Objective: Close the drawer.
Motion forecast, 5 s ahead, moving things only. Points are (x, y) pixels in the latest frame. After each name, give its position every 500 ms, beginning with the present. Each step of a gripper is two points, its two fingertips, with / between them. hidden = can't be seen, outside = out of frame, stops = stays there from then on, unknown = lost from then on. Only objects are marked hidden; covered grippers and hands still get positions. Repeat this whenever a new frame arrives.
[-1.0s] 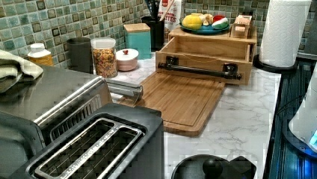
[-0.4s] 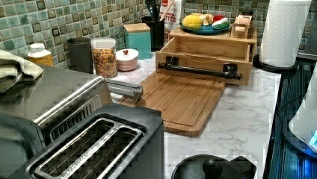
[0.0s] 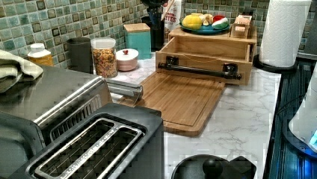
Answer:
wooden drawer with black handle: (206, 58) (206, 58) (206, 58) (206, 58) (206, 58) (206, 58) (207, 57) (208, 54) (210, 49) (213, 44) (213, 44)
black robot gripper: (155, 30)/(158, 29) (166, 44)/(169, 43) (166, 63)/(169, 62) (175, 74)/(178, 73) (184, 85)/(187, 84) (189, 87)/(191, 86) (192, 84)/(194, 82) (191, 80)/(193, 79) (193, 72)/(195, 70) (198, 62)/(200, 61) (199, 61)/(201, 60)

